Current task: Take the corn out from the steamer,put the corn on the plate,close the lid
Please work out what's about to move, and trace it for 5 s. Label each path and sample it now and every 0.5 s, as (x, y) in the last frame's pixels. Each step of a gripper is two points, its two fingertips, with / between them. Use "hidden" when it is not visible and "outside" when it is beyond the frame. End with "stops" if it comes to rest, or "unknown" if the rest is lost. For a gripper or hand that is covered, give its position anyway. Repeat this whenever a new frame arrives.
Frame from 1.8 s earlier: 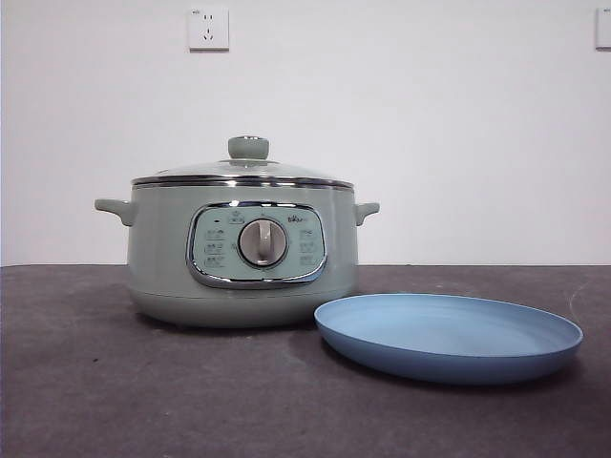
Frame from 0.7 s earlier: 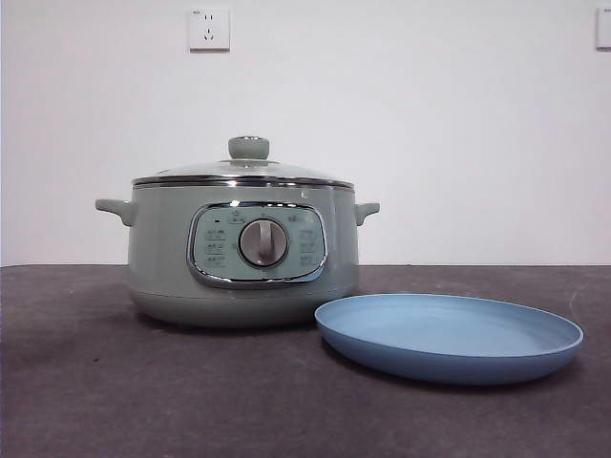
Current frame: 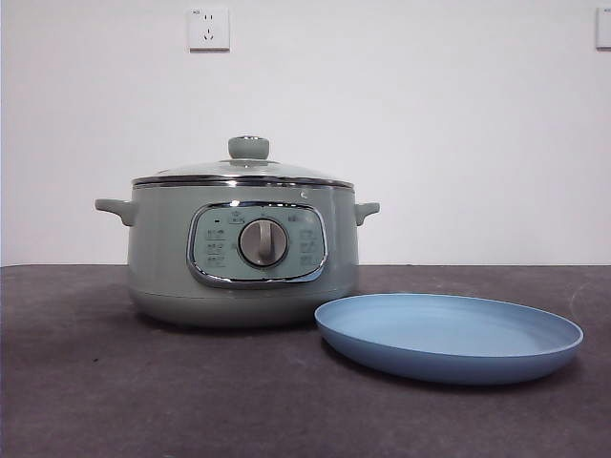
glass lid with knob: (243, 168) (243, 168) (243, 168) (243, 168) (243, 168) (243, 168) (243, 168) (243, 168) (243, 168) (243, 166) (238, 133)
left gripper: outside outside outside (133, 34)/(179, 5) (197, 98)/(251, 79) (216, 147)/(272, 135) (228, 155)/(286, 147) (230, 157)/(284, 153) (232, 158)/(278, 157) (235, 154)/(273, 153) (226, 117)/(266, 115)

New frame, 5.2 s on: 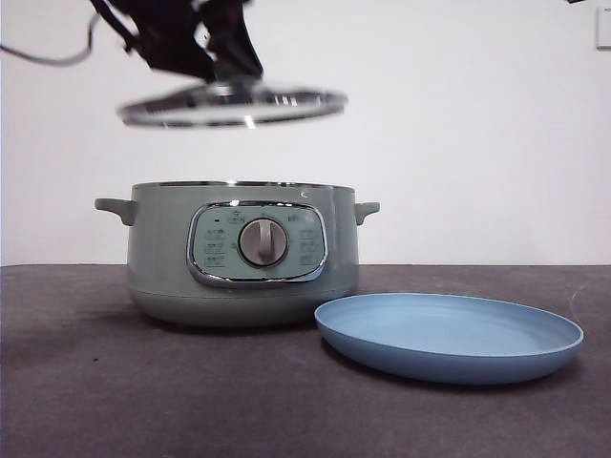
glass lid with knob: (232, 100) (165, 3) hidden hidden hidden hidden hidden hidden hidden hidden hidden
yellow corn cob: hidden hidden hidden hidden hidden hidden hidden (366, 5) (487, 93) (469, 266) (444, 321)
right gripper: (530, 0)/(568, 1) (450, 0)/(500, 16) (312, 4)/(379, 73) (229, 92)/(304, 125) (221, 229)/(304, 236) (240, 255)/(267, 257) (235, 243)/(262, 247) (336, 6)/(367, 15) (440, 108)/(478, 104) (424, 266)/(466, 264) (400, 312)/(451, 312)

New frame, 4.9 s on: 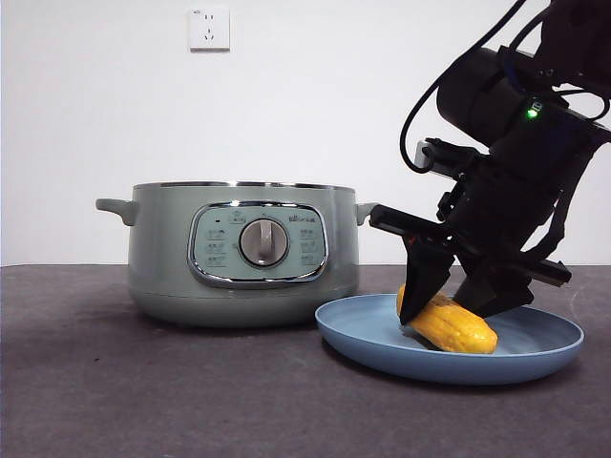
glass lid with knob: hidden hidden (162, 13) (210, 77) (235, 134) (240, 160) (242, 163) (243, 166) stops
left gripper: outside outside outside (220, 82)/(262, 80) (226, 114)/(267, 113) (233, 145)/(272, 145) (234, 150)/(273, 151) (235, 153)/(274, 153) (236, 156)/(275, 156) (236, 156)/(275, 156) (232, 157)/(282, 156)
right gripper: (403, 323)/(447, 318) (385, 237)/(482, 269) (440, 60)/(537, 114) outside outside outside outside outside outside outside outside

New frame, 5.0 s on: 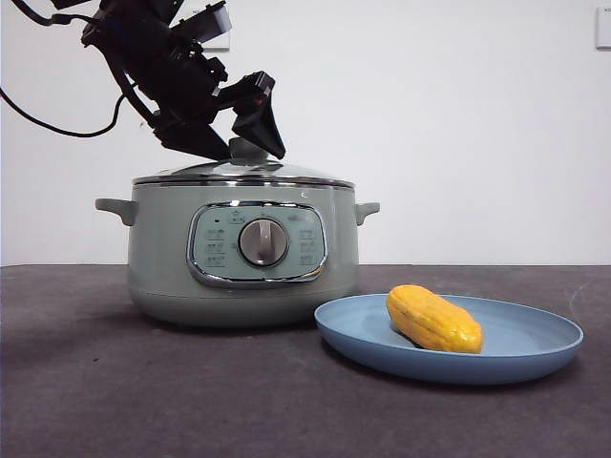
left gripper: (232, 157)/(283, 156) (210, 91)/(264, 78) (153, 20)/(200, 0) outside outside outside outside outside outside outside outside

